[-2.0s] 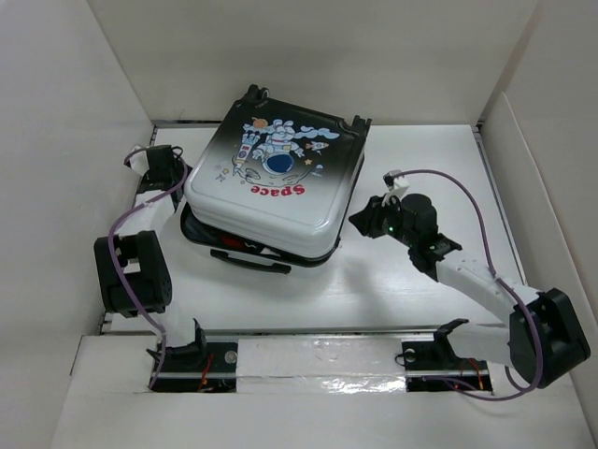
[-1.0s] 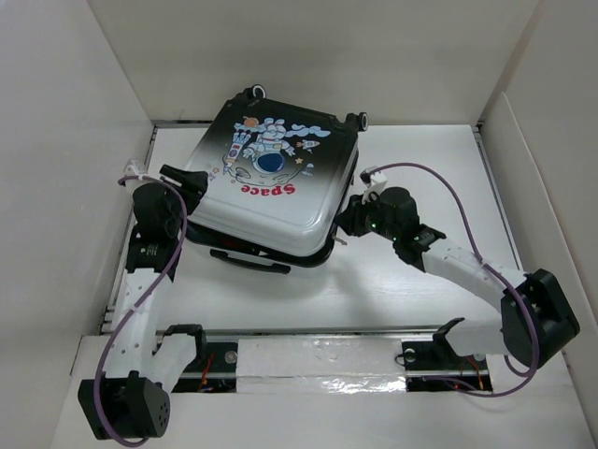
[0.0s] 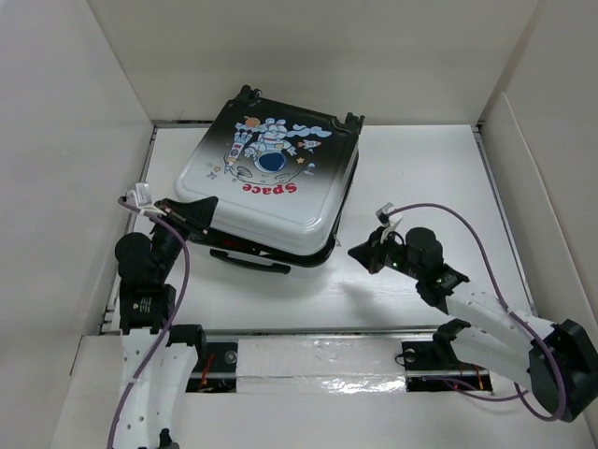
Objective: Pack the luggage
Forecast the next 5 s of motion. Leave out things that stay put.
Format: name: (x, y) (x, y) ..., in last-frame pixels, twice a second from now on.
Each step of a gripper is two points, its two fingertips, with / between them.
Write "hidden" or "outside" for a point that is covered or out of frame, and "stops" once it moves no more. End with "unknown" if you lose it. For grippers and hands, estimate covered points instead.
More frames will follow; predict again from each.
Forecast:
black and white space-print suitcase: (269, 181) (269, 181) (269, 181) (269, 181) (269, 181) (269, 181) (272, 178) (278, 172) stops
robot's left gripper: (214, 196)/(214, 196) (208, 113)/(208, 113) (328, 188)/(328, 188) (297, 289)/(301, 289) (275, 282)/(283, 280) (280, 269)/(287, 269) (285, 271)/(292, 271) (293, 262)/(300, 262) (272, 239)/(281, 237) (225, 238)/(231, 234) (223, 244)/(231, 239)
robot's right gripper: (347, 251)/(347, 251) (336, 241)/(340, 237) (335, 245)/(343, 235) (336, 245)/(342, 237) (331, 250)/(338, 238) (333, 241)/(336, 237) (332, 253)/(332, 252) (323, 269)/(323, 269) (315, 259)/(315, 259) (310, 264)/(320, 257) (299, 261)/(317, 253)

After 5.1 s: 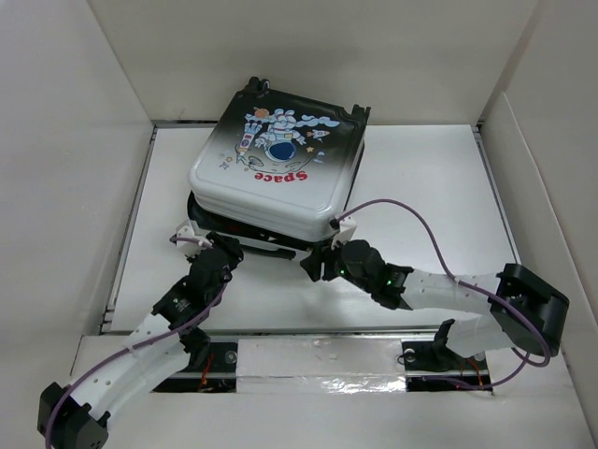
black and white space-print suitcase: (279, 169) (279, 169) (279, 169) (283, 169) (291, 166) (296, 161) (294, 170) (293, 173) (308, 175) (332, 191) (342, 199)
robot's left gripper: (225, 245)/(233, 240) (231, 248)/(238, 243) (237, 255)/(243, 252) (265, 259)/(274, 257) (321, 252)/(330, 252) (324, 240)/(333, 240) (220, 224)/(225, 219) (157, 211)/(159, 203) (203, 194)/(207, 188) (247, 206)/(250, 201) (242, 217)/(246, 211)
robot's right gripper: (301, 260)/(317, 253) (300, 257)/(308, 254) (303, 253)/(305, 252) (330, 257)/(333, 256) (347, 250)/(350, 249) (343, 249)/(346, 248) (334, 262)/(336, 261) (330, 264)/(333, 263) (307, 264)/(309, 263) (255, 251)/(258, 249) (240, 286)/(255, 262)

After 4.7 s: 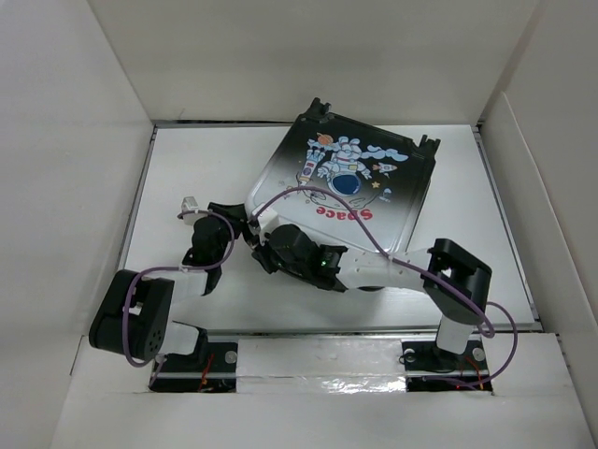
black and white space-print suitcase: (341, 199) (342, 199) (342, 199) (337, 190) (338, 187) (343, 194) stops
robot's left gripper: (244, 211)/(247, 206) (241, 216)/(245, 211) (242, 216)/(246, 211) (243, 228)/(248, 224) (273, 250)/(280, 248) (300, 263)/(310, 264) (238, 193)/(253, 181) (245, 203)/(248, 202) (270, 252)/(270, 252) (312, 277)/(312, 277) (320, 282)/(320, 282)
robot's right gripper: (251, 255)/(253, 253) (270, 248)/(276, 238) (470, 202)/(470, 202) (403, 186)/(403, 186) (393, 152)/(393, 152) (398, 138)/(415, 137) (400, 158)/(400, 158) (349, 280)/(359, 269) (350, 297)/(366, 286) (349, 290)/(361, 283) (349, 295)/(351, 293)

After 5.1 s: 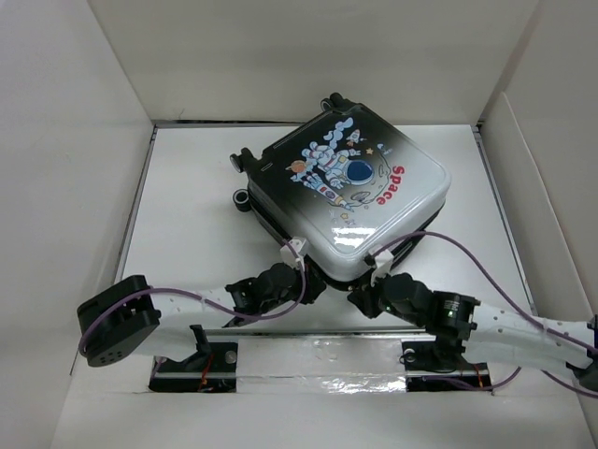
black and white space-print suitcase: (344, 193) (347, 194) (351, 194) (351, 195) (351, 195) (351, 196) (342, 196) (339, 191) (349, 193) (364, 194) (375, 196)
robot's left gripper: (323, 282)/(323, 282) (328, 275)/(330, 276) (237, 207)/(253, 195) (235, 167)/(246, 146) (257, 158)/(263, 137) (264, 149)/(265, 135) (237, 167)/(238, 155) (252, 206)/(256, 198) (265, 219)/(272, 211) (282, 228)/(290, 222) (295, 227)/(306, 222)
robot's right gripper: (346, 298)/(348, 297) (337, 286)/(339, 285) (324, 292)/(326, 291) (320, 296)/(323, 294) (319, 297)/(321, 295) (318, 297)/(321, 295) (331, 298)/(334, 296) (367, 267)/(369, 266) (324, 268)/(326, 266) (313, 278)/(316, 276) (315, 280)/(317, 278)

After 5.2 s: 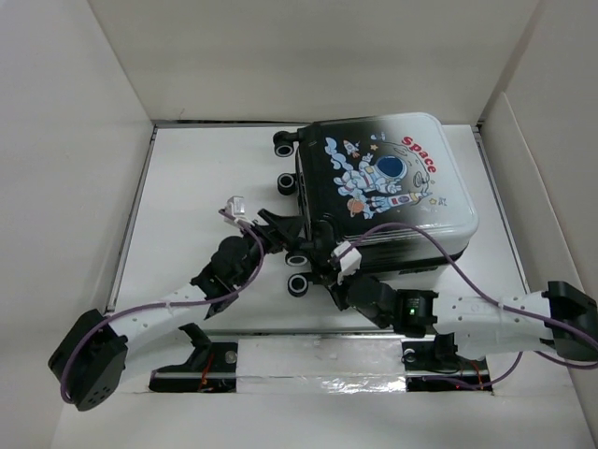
black and white space-print suitcase: (378, 196) (376, 205) (376, 209) (377, 209) (378, 209) (342, 196) (316, 179) (316, 178) (318, 177) (319, 175) (337, 166)
robot's left gripper: (286, 222)/(300, 216) (259, 172)/(272, 160) (270, 162)/(282, 153) (278, 161)/(286, 154) (281, 161)/(288, 155) (233, 188)/(240, 182) (268, 243)/(268, 243) (283, 244)/(291, 246) (310, 251)/(324, 262) (339, 241)/(349, 247) (378, 225)/(389, 228)
robot's right gripper: (321, 283)/(324, 280) (318, 300)/(320, 297) (318, 300)/(320, 297) (319, 298)/(321, 296) (324, 298)/(327, 295) (340, 287)/(342, 285) (325, 262)/(327, 260) (341, 256)/(344, 254) (349, 254)/(352, 253) (352, 256)/(354, 254) (370, 243)/(373, 243)

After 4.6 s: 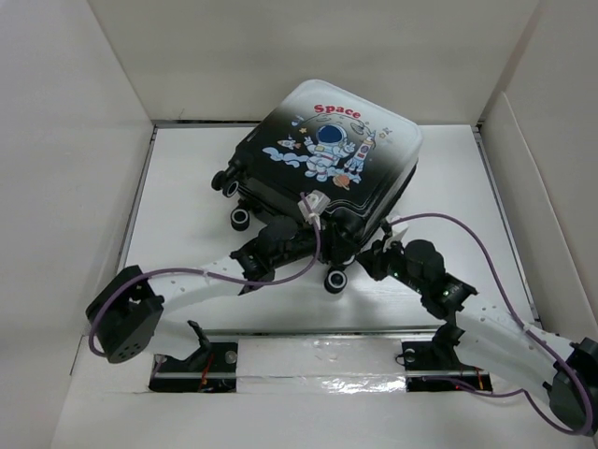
black and white space-print suitcase: (321, 174) (341, 165) (357, 160) (359, 173) (360, 175) (359, 177) (357, 174) (355, 172) (354, 172) (358, 174) (361, 176)
robot's left gripper: (347, 240)/(357, 246) (382, 224)/(393, 226) (366, 229)/(382, 232) (258, 178)/(283, 172) (231, 166)/(258, 170) (245, 154)/(269, 164) (256, 157)/(270, 163) (258, 182)/(274, 184) (282, 213)/(297, 214) (301, 219)/(315, 219) (311, 227)/(323, 225)
robot's right gripper: (353, 256)/(356, 255) (373, 241)/(376, 241) (356, 246)/(359, 245) (357, 259)/(359, 258) (354, 262)/(356, 261) (351, 264)/(354, 263) (352, 264)/(355, 263) (375, 250)/(378, 249) (388, 233)/(390, 233) (364, 238)/(367, 238) (310, 243)/(312, 242)

